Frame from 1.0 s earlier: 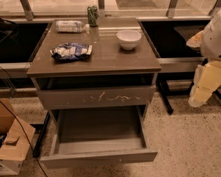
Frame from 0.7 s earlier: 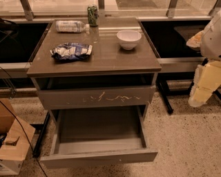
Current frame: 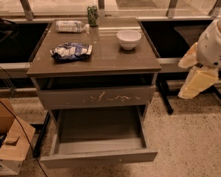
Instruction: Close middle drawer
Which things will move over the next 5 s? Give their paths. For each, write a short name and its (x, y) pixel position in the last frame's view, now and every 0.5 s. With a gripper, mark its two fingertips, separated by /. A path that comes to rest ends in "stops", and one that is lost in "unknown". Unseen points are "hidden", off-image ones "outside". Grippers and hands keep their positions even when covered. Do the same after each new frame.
robot gripper: (180, 65)/(181, 96) (173, 82)/(175, 93) (166, 94)/(167, 99) (157, 106)/(158, 110) (147, 120)/(149, 124) (145, 121)/(147, 125) (140, 125)/(142, 129) (135, 131)/(137, 135) (134, 136)/(135, 139) (134, 141)/(136, 145) (134, 153)/(136, 157)

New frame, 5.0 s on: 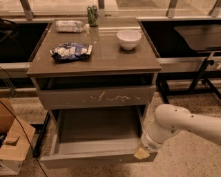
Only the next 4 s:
gray wooden drawer: (99, 137) (99, 137) (99, 135) (99, 131) (99, 124) (99, 124) (99, 122) (99, 118) (99, 115)
robot gripper: (134, 153)/(136, 157) (133, 160)/(136, 163) (133, 160)/(136, 163) (133, 156)/(135, 160) (129, 148)/(131, 151) (128, 147)/(130, 150) (123, 141)/(125, 145) (118, 137)/(120, 140) (118, 132)/(120, 135)

